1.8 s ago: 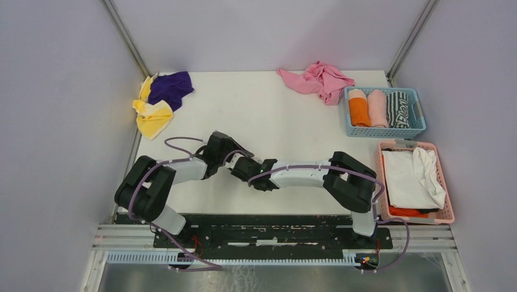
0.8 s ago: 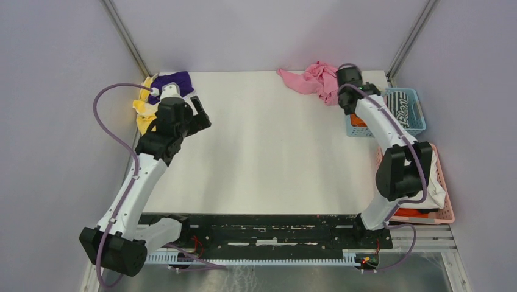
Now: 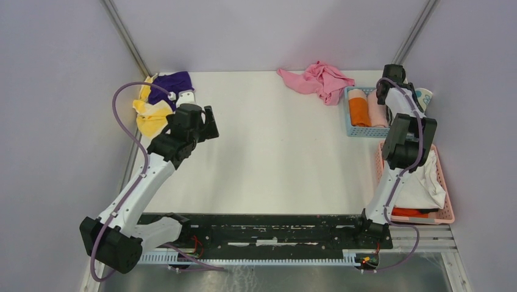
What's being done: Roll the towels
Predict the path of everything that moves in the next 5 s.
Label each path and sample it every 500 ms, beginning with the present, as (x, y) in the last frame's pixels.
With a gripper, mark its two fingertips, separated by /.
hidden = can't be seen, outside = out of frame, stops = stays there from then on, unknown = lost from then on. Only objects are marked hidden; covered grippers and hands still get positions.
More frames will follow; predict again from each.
teal patterned rolled towel: (420, 100) (410, 109) (402, 115) hidden hidden hidden (396, 120) (396, 120) stops
blue plastic basket: (385, 112) (383, 112) (377, 111) (372, 112) stops
orange rolled towel: (359, 108) (357, 107) (351, 104) (346, 104) stops
pale pink rolled towel: (377, 109) (376, 108) (371, 106) (365, 106) stops
striped rolled towel: (398, 110) (394, 109) (387, 109) stops
robot's right gripper: (416, 114)/(422, 111) (401, 123)/(407, 121) (391, 125)/(396, 124) (384, 131)/(389, 131) (385, 132)/(395, 134) (389, 129)/(402, 131) (394, 114)/(404, 117) (392, 115)/(397, 117) (394, 108)/(405, 111) (332, 98)/(345, 95) (333, 116)/(345, 110)

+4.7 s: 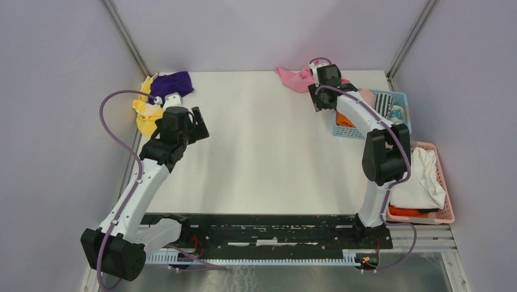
yellow towel: (152, 111) (152, 111) (152, 111) (152, 111) (152, 111) (152, 111) (152, 111) (155, 110) (157, 84) (215, 70) (238, 123)
teal patterned rolled towel: (397, 117) (400, 116) (407, 116) stops
blue plastic basket: (372, 114) (375, 114) (383, 114) (388, 115) stops
orange rolled towel: (345, 107) (347, 108) (356, 111) (360, 113) stops
pale pink rolled towel: (364, 109) (367, 109) (375, 111) stops
striped rolled towel: (383, 111) (385, 111) (392, 111) stops
robot's left gripper: (180, 134)/(202, 127) (182, 133)/(204, 125) (183, 132)/(206, 125) (184, 132)/(206, 126) (184, 131)/(206, 125) (171, 134)/(192, 126) (153, 121)/(169, 111) (157, 120)/(159, 119) (145, 55)/(145, 55) (203, 23)/(203, 23) (227, 115)/(231, 114)
robot's right gripper: (322, 106)/(334, 101) (338, 118)/(351, 112) (350, 122)/(364, 117) (338, 107)/(358, 106) (343, 120)/(367, 123) (362, 145)/(390, 148) (361, 148)/(388, 149) (357, 148)/(384, 148) (355, 148)/(382, 148) (353, 148)/(379, 147) (336, 151)/(359, 146)

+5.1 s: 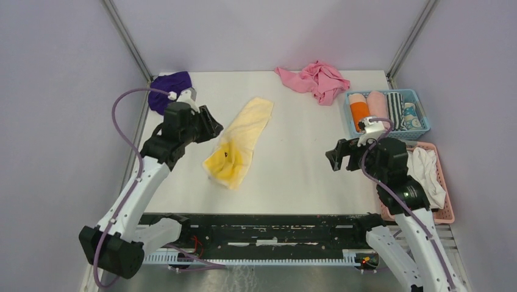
yellow towel: (238, 145) (238, 147) (246, 148) (258, 148) (271, 148) (273, 148) stops
robot's left gripper: (214, 129)/(222, 127) (234, 163)/(245, 162) (246, 176)/(255, 176) (239, 197)/(247, 198) (235, 178)/(243, 177) (226, 166)/(238, 163) (218, 171)/(230, 167) (217, 173)/(229, 169) (219, 173)/(228, 170) (227, 170)/(231, 169) (222, 157)/(222, 157)
robot's right gripper: (326, 152)/(347, 146) (294, 144)/(309, 141) (273, 114)/(284, 113) (263, 121)/(269, 120) (315, 138)/(322, 140) (334, 145)/(344, 146) (335, 153)/(343, 155) (336, 151)/(341, 153) (336, 152)/(336, 152) (333, 153)/(333, 153) (338, 146)/(338, 146)

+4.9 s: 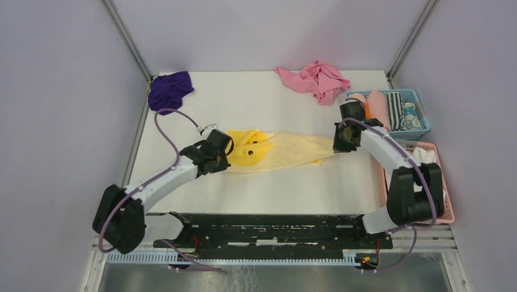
yellow towel: (275, 151) (271, 154) (286, 167) (282, 156) (279, 156) (281, 159) (281, 159) (280, 159) (279, 160) (277, 162) (286, 165)
robot's left gripper: (223, 165)/(223, 165) (199, 145)/(199, 145) (215, 146)/(215, 146) (224, 132)/(224, 132) (219, 149)/(219, 149) (222, 168)/(222, 168) (214, 168)/(221, 164) (232, 161)/(237, 159) (223, 169)/(229, 166) (222, 169)/(228, 167) (229, 174)/(236, 171)
robot's right gripper: (336, 150)/(336, 150) (357, 139)/(357, 139) (342, 136)/(342, 136) (333, 126)/(333, 126) (342, 143)/(342, 143) (342, 166)/(342, 166) (341, 158)/(349, 160) (326, 154)/(333, 155) (329, 159)/(337, 161) (329, 162)/(336, 163) (342, 162)/(342, 162)

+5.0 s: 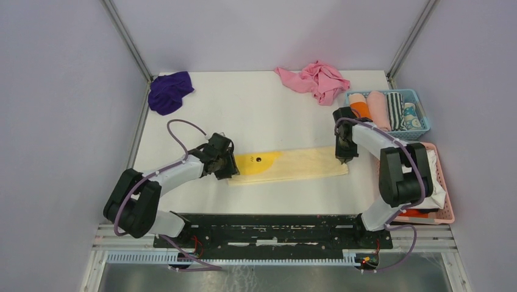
yellow towel: (288, 165) (280, 166) (272, 166) (269, 168) (267, 169) (266, 169) (265, 168) (266, 168) (267, 168) (266, 168) (262, 167)
robot's left gripper: (230, 174)/(238, 172) (228, 164)/(238, 160) (234, 172)/(238, 170) (237, 171)/(239, 170) (229, 174)/(235, 171) (239, 164)/(246, 161) (237, 167)/(240, 165) (260, 142)/(268, 139) (238, 151)/(251, 147) (254, 152)/(264, 149) (247, 134)/(260, 130)
robot's right gripper: (344, 162)/(344, 162) (318, 146)/(318, 146) (269, 157)/(269, 157) (250, 168)/(250, 168) (253, 164)/(260, 161) (281, 160)/(288, 160) (282, 157)/(286, 158) (273, 186)/(277, 186) (285, 175)/(291, 173) (280, 188)/(281, 188) (266, 184)/(274, 180)

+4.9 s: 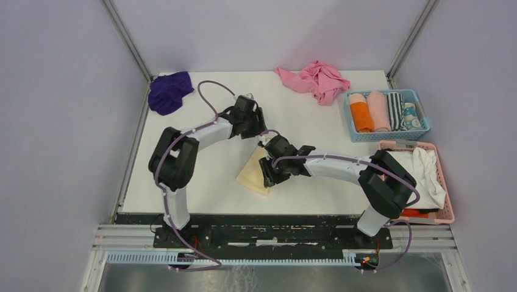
yellow towel: (262, 168) (265, 163) (266, 161) (266, 161) (264, 162) (261, 163) (258, 164) (258, 164) (262, 161) (265, 158) (267, 156)
robot's left gripper: (255, 134)/(267, 131) (217, 153)/(233, 145) (217, 182)/(230, 172) (230, 188)/(241, 178) (238, 180)/(243, 175) (235, 178)/(235, 178) (221, 175)/(229, 165) (228, 183)/(235, 175) (238, 174)/(242, 169) stops
robot's right gripper: (265, 185)/(271, 182) (259, 194)/(265, 185) (260, 194)/(262, 191) (259, 191)/(259, 191) (259, 191)/(259, 191) (258, 192)/(258, 192) (255, 187)/(255, 187) (257, 186)/(257, 186) (257, 185)/(258, 185) (259, 185)/(264, 181) (256, 186)/(260, 180)

